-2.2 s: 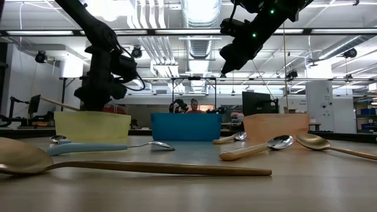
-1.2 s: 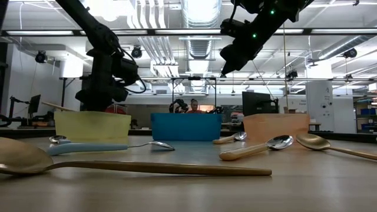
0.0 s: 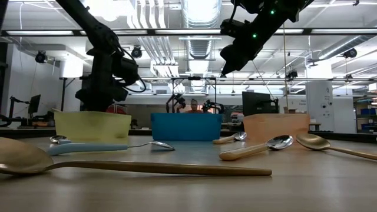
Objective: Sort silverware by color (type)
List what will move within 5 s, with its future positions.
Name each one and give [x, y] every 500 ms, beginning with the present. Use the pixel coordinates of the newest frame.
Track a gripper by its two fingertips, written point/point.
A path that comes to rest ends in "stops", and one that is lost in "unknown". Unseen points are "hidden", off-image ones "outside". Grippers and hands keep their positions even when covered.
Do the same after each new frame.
robot's left gripper: [94, 125]/[96, 125] [104, 110]/[106, 110] [134, 75]/[136, 74] [154, 57]/[154, 57] [154, 63]/[154, 63] [153, 64]/[152, 64] [152, 64]/[152, 65] [153, 63]/[153, 64] [152, 67]/[152, 68] stops
robot's right gripper: [223, 74]/[226, 71] [223, 74]/[226, 71] [220, 75]/[224, 74] [211, 69]/[216, 73] [243, 83]/[250, 90] [326, 102]/[334, 104] outside outside outside outside outside

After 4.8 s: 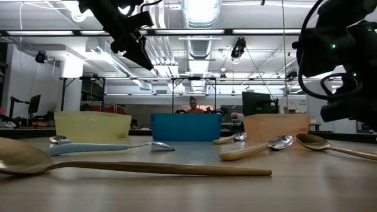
wooden-handled spoon: hidden [372, 140] [368, 129] [363, 117] [345, 95] [288, 77] [257, 115] [255, 141] stops
robot's right gripper: outside outside outside outside [346, 95]/[347, 95] [267, 79]/[268, 79] [249, 86]/[250, 86] [251, 83]/[251, 83] [254, 98]/[254, 98] [277, 122]/[277, 122] [276, 130]/[276, 130]

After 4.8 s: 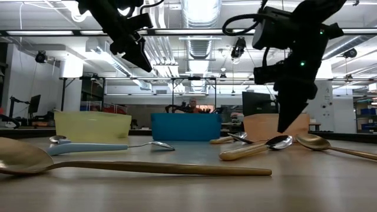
wooden-handled spoon: [255, 141] [255, 141] [255, 141] [256, 141] [256, 141] [253, 140] [246, 105] [258, 85] [271, 89] [283, 99] [283, 111]
robot's right gripper: [280, 133]/[280, 133] [277, 133]/[277, 131] [272, 141]/[275, 138] [275, 145]/[277, 143] [271, 151]/[272, 150] [269, 145]/[269, 145] [244, 108]/[244, 108] [244, 85]/[245, 86] [277, 91]/[279, 91] [278, 104]/[279, 104] [277, 117]/[278, 117]

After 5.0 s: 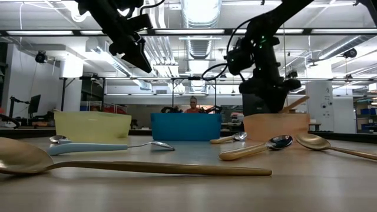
wooden-handled spoon: [283, 111] [277, 115] [277, 116] [277, 116] [280, 118] [281, 121] [281, 124] hidden hidden hidden hidden
robot's left gripper: [150, 71]/[149, 72] [150, 71]/[149, 72] [150, 71]/[149, 72] [150, 71]/[149, 72] [150, 71]/[149, 72] [150, 71]/[149, 72] [150, 71]/[149, 72] [150, 71]/[149, 72] [139, 79]/[139, 79] [123, 80]/[123, 79] [114, 70]/[114, 68]
robot's right gripper: [277, 117]/[278, 117] [270, 120]/[271, 120] [269, 121]/[270, 120] [270, 121]/[271, 121] [273, 123]/[274, 123] [272, 126]/[274, 126] [271, 126]/[274, 126] [265, 120]/[269, 119] [245, 95]/[248, 95] [219, 78]/[220, 78] [198, 74]/[199, 74]

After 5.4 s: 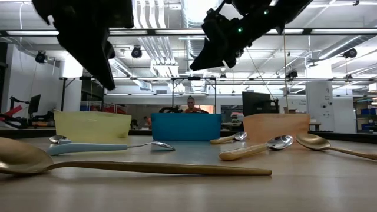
blue-handled spoon: [110, 147] [110, 147] [110, 147] [110, 147] [110, 148] [105, 145] [117, 75] [134, 4] [141, 4] [142, 6] [144, 8]
robot's left gripper: [113, 88]/[111, 86] [119, 126]/[118, 128] [122, 133]/[122, 137] [126, 145]/[125, 151] [123, 153]/[123, 156] [121, 144]/[121, 144] [142, 71]/[142, 71] outside outside outside outside
robot's right gripper: [190, 68]/[192, 69] [186, 61]/[188, 62] [187, 63]/[188, 64] [188, 66]/[190, 67] [190, 68]/[191, 69] [192, 72]/[193, 73] [201, 58]/[202, 59] [203, 35]/[204, 36] [178, 11]/[179, 13] [167, 9]/[168, 13] outside/[152, 2]

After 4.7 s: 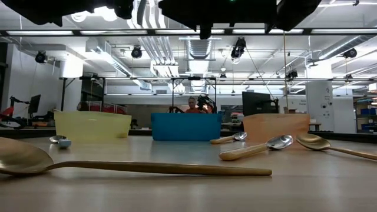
blue-handled spoon: [143, 6] [144, 8] [145, 8] [154, 20] [167, 39] [179, 61] [181, 83] [181, 107] hidden hidden hidden
robot's left gripper: outside outside outside outside [142, 6]/[143, 5] [133, 14]/[134, 14] [131, 16]/[131, 17] [131, 17]/[132, 18] [131, 17]/[132, 18] [131, 17]/[132, 18] [131, 13]/[132, 14]
robot's right gripper: [159, 6]/[162, 12] outside/[149, 1] outside [145, 6]/[146, 7] [170, 45]/[171, 46] [179, 65]/[181, 66] [181, 90]/[183, 91] [183, 110]/[185, 110] [181, 120]/[183, 121] [179, 125]/[181, 125] [180, 126]/[183, 126]

